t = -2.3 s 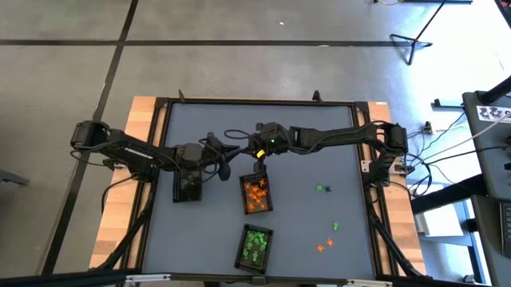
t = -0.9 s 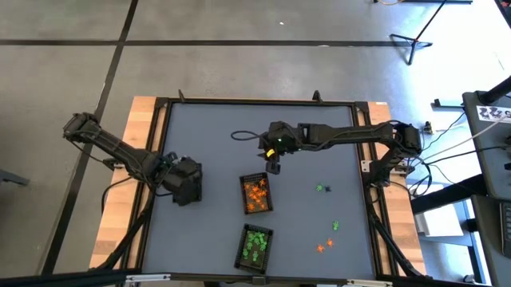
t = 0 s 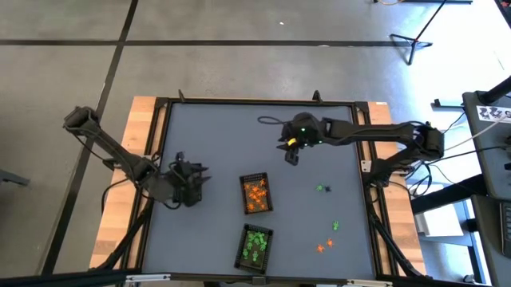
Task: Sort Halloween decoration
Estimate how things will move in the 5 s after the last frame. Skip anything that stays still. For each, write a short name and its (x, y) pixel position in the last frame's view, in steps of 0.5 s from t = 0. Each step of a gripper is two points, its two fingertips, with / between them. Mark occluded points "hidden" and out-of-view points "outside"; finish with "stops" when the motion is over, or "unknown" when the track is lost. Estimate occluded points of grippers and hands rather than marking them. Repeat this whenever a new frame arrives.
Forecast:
black toy spider: hidden hidden hidden hidden (300, 143) (300, 143) (299, 142) (277, 135) (256, 144) (250, 149) (248, 151)
robot's left gripper: (208, 170)/(210, 177) (217, 164)/(218, 171) (217, 162)/(219, 169) (218, 163)/(220, 170) (218, 160)/(220, 167) (218, 159)/(220, 165) (218, 159)/(220, 165) (218, 157)/(221, 163) (229, 149)/(231, 159) (248, 143)/(251, 154) (248, 143)/(251, 153)
robot's right gripper: (277, 148)/(278, 142) (277, 147)/(278, 142) (278, 149)/(280, 143) (290, 146)/(293, 141) (305, 138)/(309, 134) (299, 146)/(302, 142) (300, 145)/(300, 144) (278, 137)/(278, 136) (256, 145)/(256, 145) (248, 152)/(248, 151) (248, 154)/(248, 153)

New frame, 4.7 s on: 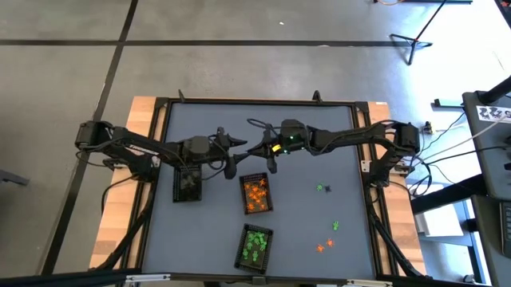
robot's left gripper: (248, 143)/(251, 154) (248, 145)/(250, 152) (249, 150)/(249, 150) (229, 152)/(229, 152) (191, 172)/(191, 172) (191, 170)/(193, 176) (216, 166)/(216, 175) (223, 172)/(222, 179) (230, 176)/(229, 183) stops
robot's right gripper: (248, 153)/(248, 152) (248, 153)/(248, 153) (249, 156)/(249, 154) (252, 161)/(252, 150) (254, 162)/(254, 151) (262, 159)/(263, 149) (304, 170)/(307, 159) (328, 196)/(334, 187) (329, 217)/(336, 210) (331, 230)/(340, 225) (334, 226)/(341, 222)

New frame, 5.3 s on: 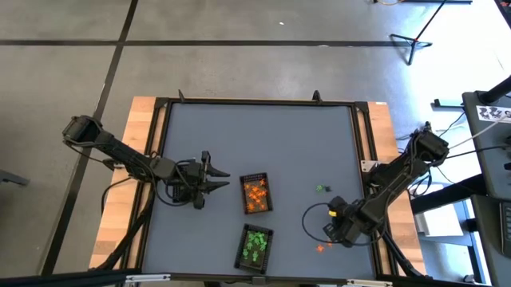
orange toy spider: (320, 248) (320, 248) (320, 248) (320, 248) (320, 248) hidden hidden hidden hidden hidden (254, 206)
robot's right gripper: (335, 222)/(336, 222) (295, 227)/(296, 226) (268, 245)/(267, 241) (290, 223)/(292, 213) (312, 238)/(313, 229) (320, 254)/(321, 245) (321, 243)/(321, 240) (309, 224)/(309, 224) (274, 206)/(274, 206) (262, 199)/(262, 191) (307, 202)/(309, 194)

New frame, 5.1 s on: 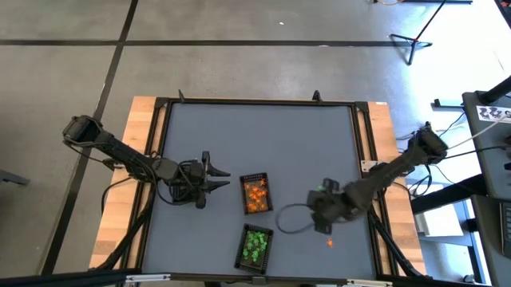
orange toy spider: (330, 242) hidden hidden hidden hidden hidden hidden hidden hidden (260, 193) (257, 201)
robot's right gripper: (314, 211)/(316, 203) (329, 246)/(330, 238) (330, 241)/(331, 237) (322, 226)/(322, 226) (304, 206)/(304, 206) (313, 223)/(315, 215) (315, 222)/(316, 217) (315, 211)/(315, 211) (290, 193)/(290, 193) (261, 194)/(261, 190) (302, 182)/(305, 176)

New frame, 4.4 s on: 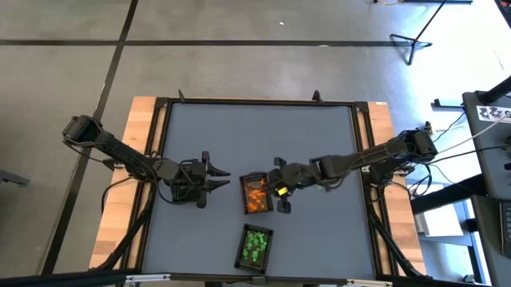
black toy spider: (327, 189) (327, 189) hidden hidden hidden hidden (289, 171) (256, 168) (244, 167) (239, 168) (234, 168)
orange toy spider: (261, 191) (257, 201) stops
robot's left gripper: (231, 176)/(230, 181) (231, 176)/(230, 182) (231, 176)/(230, 182) (231, 176)/(230, 182) (231, 176)/(230, 181) (231, 176)/(230, 182) (231, 175)/(230, 181) (230, 170)/(231, 179) (231, 163)/(233, 173) (231, 166)/(233, 172) (231, 169)/(231, 169)
robot's right gripper: (262, 192)/(262, 190) (293, 182)/(295, 174) (328, 192)/(332, 187) (329, 191)/(333, 187) (329, 189)/(331, 186) (327, 183)/(327, 183) (303, 175)/(303, 175) (260, 168)/(260, 168) (235, 171)/(235, 171) (235, 171)/(235, 171) (242, 177)/(242, 174)

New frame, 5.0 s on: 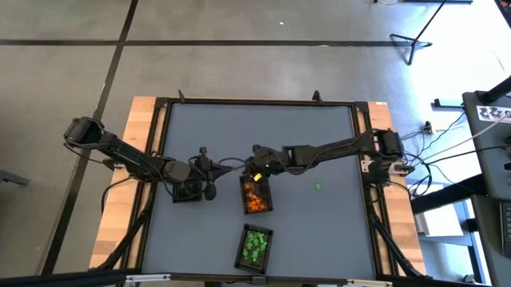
green toy spider: (318, 187) (318, 187) (318, 187) (318, 187) (318, 187) hidden hidden (281, 202) (270, 220) (257, 240) (257, 246)
robot's left gripper: (231, 169)/(231, 169) (207, 164)/(207, 164) (190, 180)/(190, 181) stops
robot's right gripper: (242, 177)/(242, 174) (259, 171)/(260, 164) (258, 171)/(258, 164) (259, 171)/(259, 164) (293, 170)/(294, 164) (316, 180)/(320, 175) (313, 187)/(317, 183) (304, 186)/(305, 185) (271, 221)/(270, 218) (258, 248)/(256, 242) (265, 215)/(264, 207)

